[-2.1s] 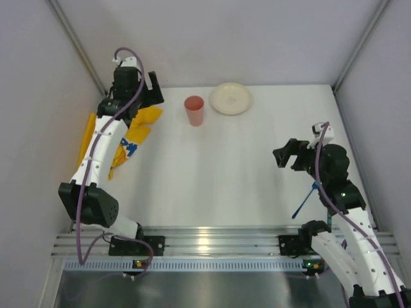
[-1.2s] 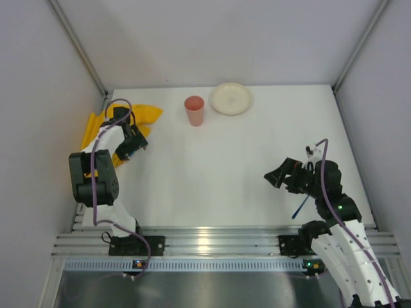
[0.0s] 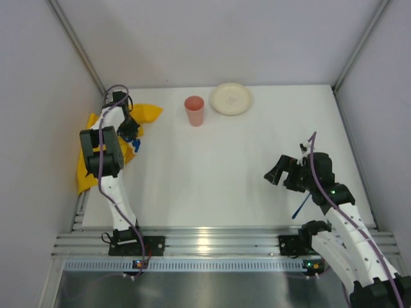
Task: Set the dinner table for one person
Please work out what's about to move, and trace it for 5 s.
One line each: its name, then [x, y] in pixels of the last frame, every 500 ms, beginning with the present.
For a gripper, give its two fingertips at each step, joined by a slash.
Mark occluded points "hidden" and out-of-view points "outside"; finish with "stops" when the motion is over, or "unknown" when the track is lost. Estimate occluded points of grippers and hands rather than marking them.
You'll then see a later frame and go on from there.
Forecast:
yellow Pikachu placemat: [112, 141] [132, 146] [168, 180] [199, 187] [201, 187] [201, 187] [204, 186] [215, 180] [218, 172] stops
pink cup: [195, 110] [197, 111] [216, 117] [236, 116] [236, 116] [231, 116] [226, 115] stops
robot's left gripper: [135, 138]/[135, 138] [166, 165]/[166, 165] [224, 191]/[224, 191] [242, 187]/[260, 199] [182, 168]/[204, 169] [161, 182]/[184, 178] [155, 195]/[176, 189] [171, 173]/[191, 171] [176, 169]/[195, 164] [175, 157]/[195, 151] [201, 114]/[220, 107]
robot's right gripper: [265, 176]/[284, 181] [265, 174]/[283, 179] [269, 174]/[288, 178] [275, 168]/[295, 173] [256, 158]/[275, 164] [234, 140]/[251, 144] [242, 153]/[242, 153] [279, 158]/[279, 158] [280, 146]/[281, 146] [275, 141]/[294, 148] [282, 144]/[303, 152]

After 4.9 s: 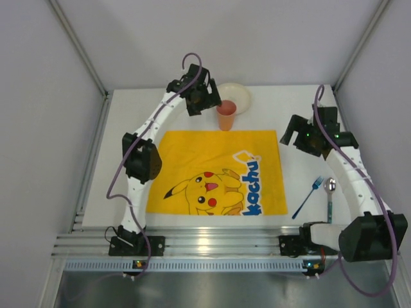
pink cup: [226, 115] [227, 113] [238, 125] [248, 144] [251, 143] [257, 135] [259, 139] stops
cream plate: [231, 99] [231, 99] [231, 99] [231, 99] [231, 99] [231, 99] [231, 99] [231, 99] [231, 99] [235, 93] [222, 120]
robot's left gripper: [200, 113]/[219, 105] [214, 116]/[215, 115] [230, 124]/[231, 124] [236, 135]/[237, 135] [216, 127]/[240, 127] [182, 132]/[206, 128] [183, 103]/[204, 97] [204, 116]/[220, 109] [210, 110]/[223, 102] [219, 102]/[219, 102] [188, 88]/[188, 88]
robot's right gripper: [282, 141]/[303, 149] [283, 157]/[304, 165] [262, 125]/[282, 130] [248, 132]/[257, 134] [262, 140]/[263, 140] [269, 135]/[269, 135] [262, 137]/[279, 140] [289, 136]/[309, 141] [296, 151]/[318, 158] [300, 149]/[319, 155] [298, 143]/[325, 150]

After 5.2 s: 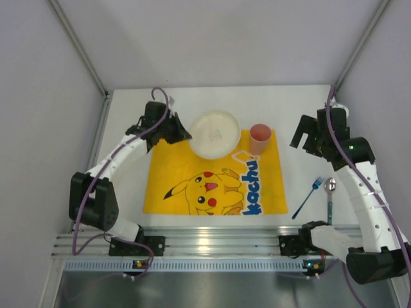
cream plate: [215, 134] [211, 171] [211, 177] stops
blue fork: [308, 196] [308, 196] [308, 196] [309, 198] [306, 192] [300, 158] [295, 144] [291, 141] [242, 125] [195, 150] [174, 168]
green-handled metal spoon: [329, 200] [329, 200] [329, 200] [329, 200] [336, 205] [340, 207] stops
robot's left gripper: [190, 137]/[190, 137] [185, 172]/[185, 172] [178, 168]/[197, 163] [176, 164]/[195, 159] [172, 164]/[191, 160] [224, 148]/[239, 150] [265, 152]/[278, 156] [282, 164]/[282, 164] [238, 148]/[238, 148] [178, 168]/[178, 168] [179, 187]/[179, 187]
robot's right gripper: [295, 141]/[321, 150] [294, 163]/[316, 174] [299, 178]/[317, 194] [305, 191]/[317, 206] [312, 196]/[312, 196] [303, 142]/[303, 142] [297, 142]/[297, 143] [294, 139]/[294, 140] [287, 129]/[303, 147] [286, 130]/[303, 147] [285, 133]/[302, 150]

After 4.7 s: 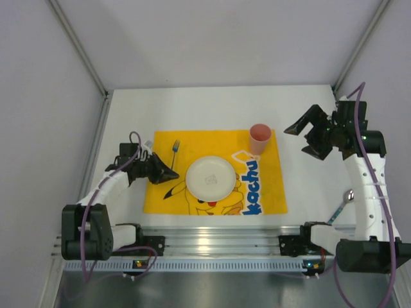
blue fork: [173, 162] [174, 173] [174, 177] stops
green-handled metal spoon: [340, 207] [340, 207] [340, 207] [340, 207] hidden hidden [317, 173] [316, 172] [315, 171] [315, 168] [313, 148]
robot's left gripper: [179, 176]/[179, 176] [178, 189]/[180, 186] [164, 175]/[177, 160] [158, 165]/[171, 151] [160, 170]/[175, 158] [160, 171]/[174, 159] [162, 169]/[177, 157] [171, 166]/[187, 156] [175, 164]/[193, 154] [169, 162]/[188, 153] [179, 149]/[197, 140]
robot's right gripper: [286, 131]/[302, 148] [284, 134]/[301, 151] [290, 133]/[309, 148] [325, 177]/[344, 195] [338, 197]/[351, 215] [342, 197]/[347, 204] [324, 166]/[328, 174] [308, 145]/[323, 159] [308, 167]/[326, 181] [314, 179]/[315, 180] [320, 146]/[321, 146]

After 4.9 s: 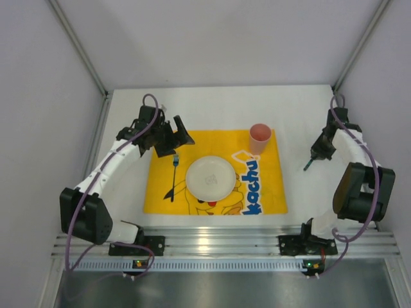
green-handled metal spoon: [317, 154] [283, 111] [248, 157] [247, 175] stops
robot's left gripper: [176, 152]/[194, 143] [177, 136]/[196, 129] [172, 137]/[191, 128] [168, 140]/[187, 131] [165, 145]/[184, 136] [163, 148]/[183, 139] [152, 137]/[174, 129] [136, 159]/[157, 154] [131, 153]/[151, 149] stops
robot's right gripper: [314, 158]/[315, 159] [285, 124]/[285, 124] [250, 171]/[251, 171] [248, 183]/[249, 183] [247, 187]/[248, 187] [240, 185]/[256, 186] [221, 176]/[239, 169] [247, 186]/[266, 176] [262, 181]/[283, 174] [264, 167]/[289, 162] [291, 162]/[313, 164]

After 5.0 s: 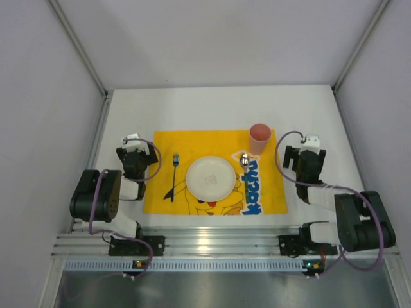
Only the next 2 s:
robot's right gripper: [291, 155]/[313, 158] [287, 144]/[309, 145] stops

